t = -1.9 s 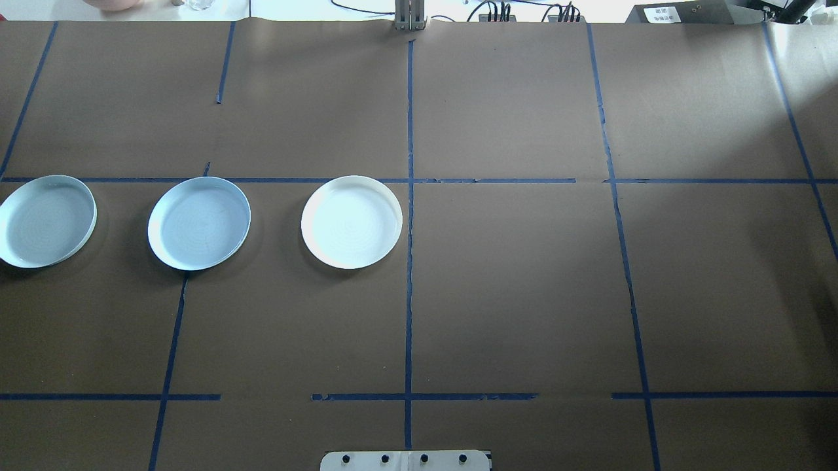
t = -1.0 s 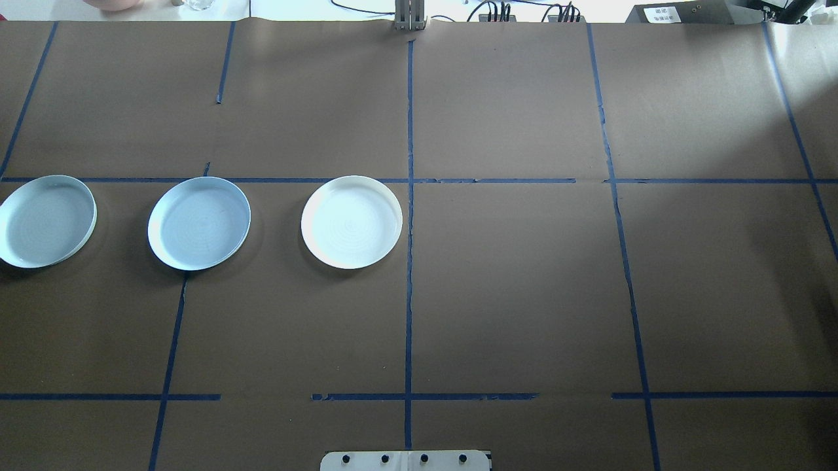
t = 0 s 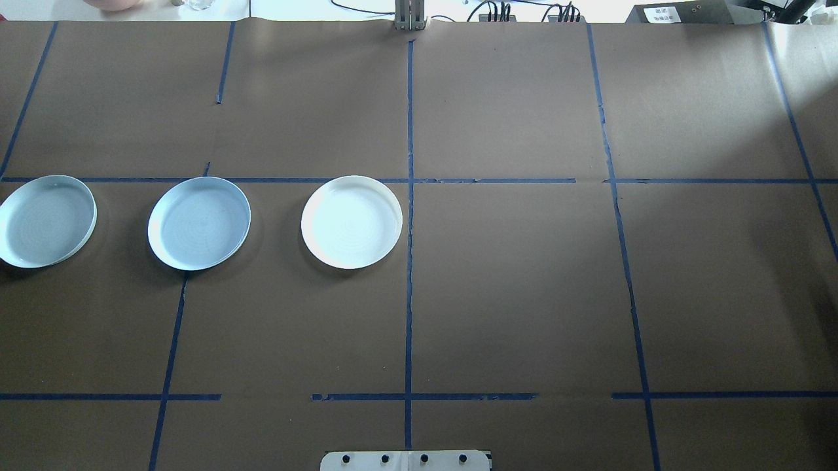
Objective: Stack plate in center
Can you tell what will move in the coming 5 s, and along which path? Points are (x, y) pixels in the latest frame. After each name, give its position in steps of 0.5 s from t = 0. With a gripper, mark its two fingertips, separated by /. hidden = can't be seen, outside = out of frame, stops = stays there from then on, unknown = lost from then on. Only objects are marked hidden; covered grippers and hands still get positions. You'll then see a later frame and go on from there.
pale blue-green plate: (46, 221) (46, 221) (46, 221) (46, 221) (49, 221) (57, 203) (107, 195) (173, 209) (191, 216) (196, 220) (199, 222)
gripper: outside (8, 213)/(0, 218) (11, 220)/(0, 226) (9, 226)/(0, 230) (7, 220)/(2, 222) (15, 201)/(11, 205) (65, 195)/(61, 200) (131, 208)/(127, 213) (150, 212)/(145, 218) (153, 213)/(149, 218) (177, 202)/(141, 208)

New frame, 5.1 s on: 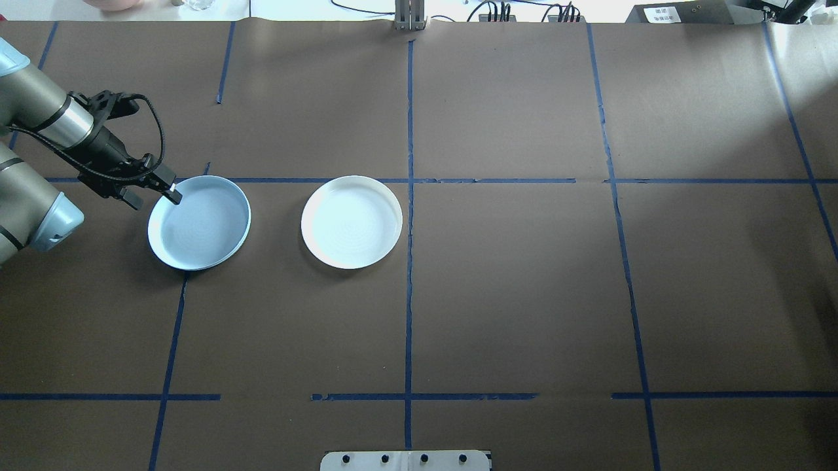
white plate: (351, 222) (351, 222) (351, 222) (351, 222) (351, 222) (352, 221) (355, 219) (341, 191) (281, 168) (223, 190) (198, 206)
gripper: (179, 200)/(140, 207) (243, 192)/(199, 200) (297, 209)/(252, 216) (318, 225)/(274, 230) (322, 220)/(278, 230) (320, 219)/(290, 228) (316, 222)/(302, 228) (297, 199)/(293, 203) (234, 177)/(231, 182) (176, 197)/(172, 202) (152, 209)/(148, 214)

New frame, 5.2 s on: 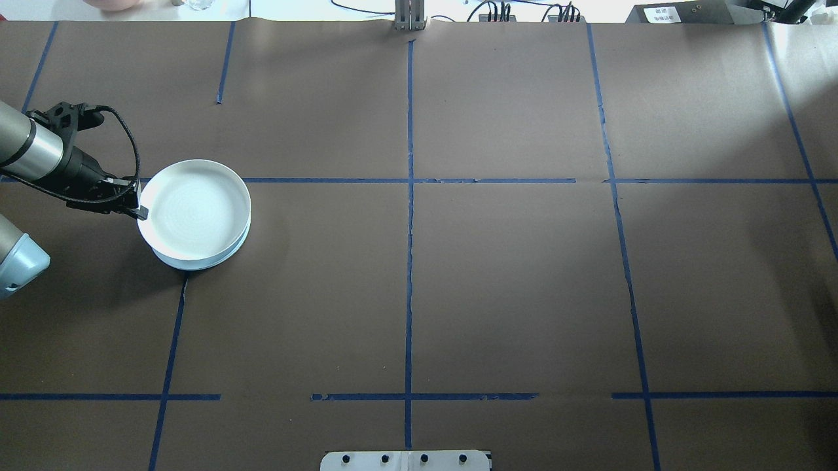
gripper: (148, 212)/(144, 217) (149, 214)/(145, 219) (151, 214)/(147, 220) (158, 211)/(121, 219) (103, 186)/(56, 191) outside outside outside outside outside outside

